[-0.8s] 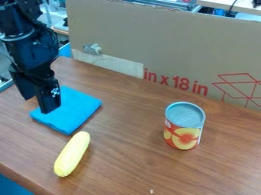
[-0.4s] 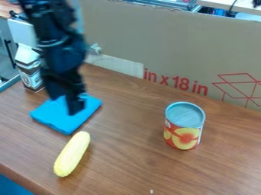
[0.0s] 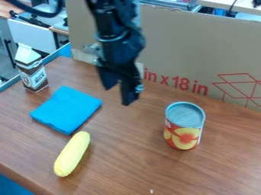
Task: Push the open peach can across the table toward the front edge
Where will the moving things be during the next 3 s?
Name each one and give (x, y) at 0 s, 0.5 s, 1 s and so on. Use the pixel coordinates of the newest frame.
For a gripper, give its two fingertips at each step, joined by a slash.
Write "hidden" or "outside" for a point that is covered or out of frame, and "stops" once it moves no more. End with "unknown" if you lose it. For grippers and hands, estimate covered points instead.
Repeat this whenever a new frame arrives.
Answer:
open peach can: (184, 126) (184, 126) (184, 126) (184, 126) (180, 139) (165, 172) (162, 186)
black robot gripper: (109, 88)/(128, 104) (153, 79)/(171, 95) (184, 87)/(204, 99) (198, 100)/(220, 113) (184, 132)/(205, 148) (169, 147)/(195, 171) (166, 158)/(194, 185)

